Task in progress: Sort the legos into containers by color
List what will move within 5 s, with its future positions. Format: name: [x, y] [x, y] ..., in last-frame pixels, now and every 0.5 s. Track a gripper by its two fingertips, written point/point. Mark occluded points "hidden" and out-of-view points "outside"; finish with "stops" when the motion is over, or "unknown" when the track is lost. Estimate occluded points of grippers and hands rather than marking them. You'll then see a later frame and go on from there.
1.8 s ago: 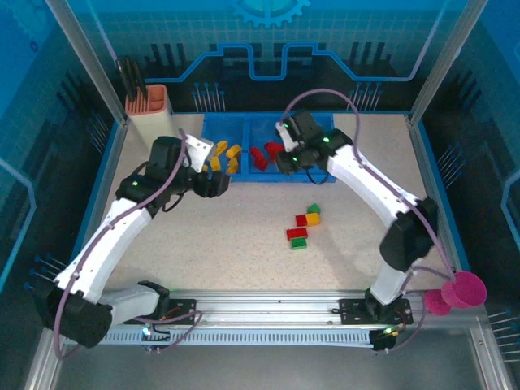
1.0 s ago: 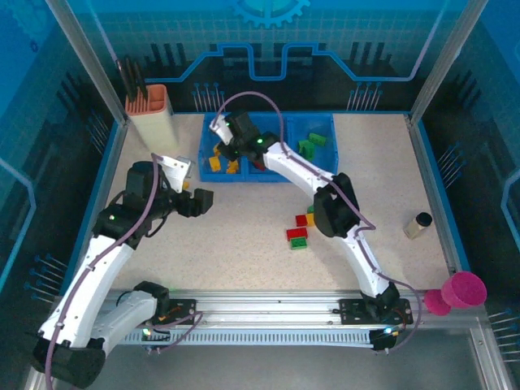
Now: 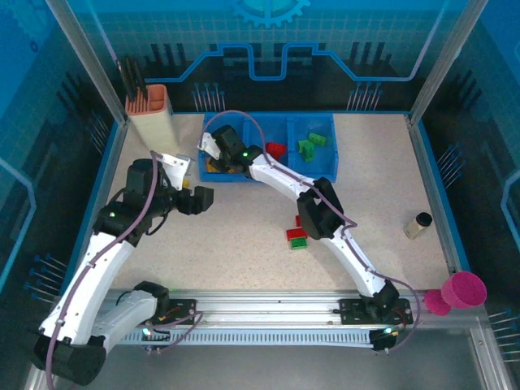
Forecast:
small green lego brick: hidden [314, 210] [314, 210] [314, 210] [314, 210] [314, 210] [314, 210] hidden hidden [305, 167] hidden
robot's left gripper: [189, 184]/[211, 191] [197, 177]/[219, 184] [203, 161]/[227, 167] [206, 161]/[233, 166] [208, 164]/[235, 168] [213, 164]/[240, 169] [213, 164]/[240, 169] [211, 162]/[239, 167] [206, 163]/[235, 168] stops
robot's right gripper: [214, 160]/[220, 151] [243, 141]/[254, 131] [308, 196]/[322, 190] [308, 209]/[324, 205] [305, 207]/[321, 203] [309, 209]/[321, 205] [312, 211]/[320, 209] [314, 165]/[322, 164] [310, 161]/[320, 159] [307, 158]/[320, 155] [296, 193]/[313, 185]

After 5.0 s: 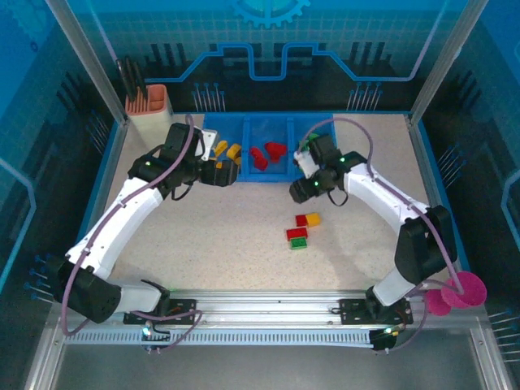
long green lego brick: [298, 243] [298, 243] [298, 243] [298, 243] [298, 243] hidden hidden [309, 168] stops
long red lego brick: [297, 233] hidden hidden hidden hidden [297, 233] [297, 233] hidden hidden [298, 240] [281, 195]
robot's left gripper: [204, 165]/[233, 171] [207, 166]/[235, 172] [210, 169]/[237, 176] [208, 169]/[235, 176] [211, 174]/[237, 183] [249, 206]/[268, 226] [274, 225]/[287, 249] [286, 222]/[296, 245] [293, 230]/[299, 246] [295, 237]/[298, 244] [266, 170]/[272, 175]
robot's right gripper: [296, 195]/[312, 186] [294, 236]/[315, 229] [292, 248]/[319, 243] [290, 249]/[311, 244] [299, 244]/[311, 241] [321, 184]/[334, 183] [305, 162]/[317, 159] [302, 166]/[316, 162] [300, 157]/[317, 153] [314, 169]/[331, 166] [311, 211]/[329, 211]

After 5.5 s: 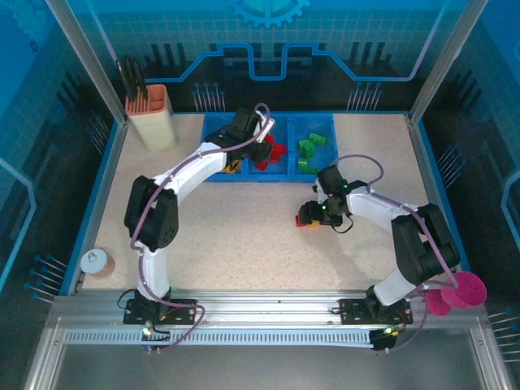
long red lego brick: [265, 141] hidden hidden [275, 167] stops
square yellow lego brick: [313, 219] [311, 216] hidden hidden [255, 152] [225, 155] [223, 157] [223, 157] [223, 157] [223, 157] hidden
small red lego brick: [301, 220] [298, 217] [283, 212] [275, 209] [275, 209] [275, 209] [275, 209] [275, 209] hidden hidden hidden
robot's left gripper: [260, 145]/[267, 149] [261, 148]/[270, 153] [257, 149]/[272, 157] [240, 152]/[259, 161] [185, 161]/[211, 168] [180, 186]/[206, 192] [189, 204]/[214, 206] [243, 208]/[267, 213] [267, 205]/[289, 211] [271, 208]/[286, 212] [271, 205]/[279, 208]
robot's right gripper: [303, 221]/[322, 222] [303, 217]/[317, 218] [309, 220]/[319, 220] [300, 175]/[310, 173] [245, 141]/[254, 137] [225, 156]/[234, 148] [227, 157]/[238, 146] [259, 135]/[273, 123] [318, 167]/[336, 160] [324, 177]/[343, 171] [328, 176]/[349, 170]

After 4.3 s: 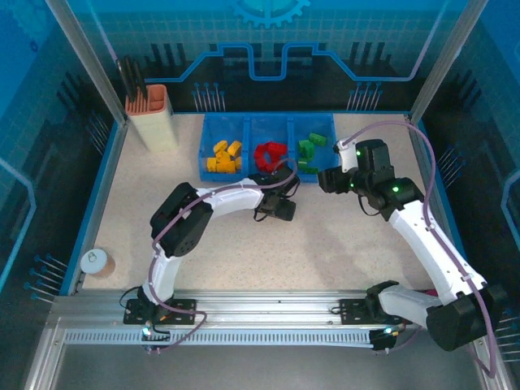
robot's left gripper: [268, 208]/[286, 214] [273, 208]/[281, 211] [266, 153]/[275, 154] [269, 141]/[276, 141] [269, 135]/[280, 135] [263, 128]/[281, 128] [234, 99]/[261, 103] [136, 157]/[170, 153] [150, 199]/[179, 193] [166, 189]/[194, 187] [167, 181]/[194, 180]
robot's right gripper: [322, 174]/[341, 168] [327, 179]/[347, 174] [329, 184]/[350, 179] [328, 187]/[348, 183] [326, 188]/[347, 183] [323, 189]/[346, 184] [320, 183]/[349, 178] [327, 178]/[357, 171] [327, 195]/[356, 187] [331, 195]/[361, 187] [347, 197]/[376, 196]

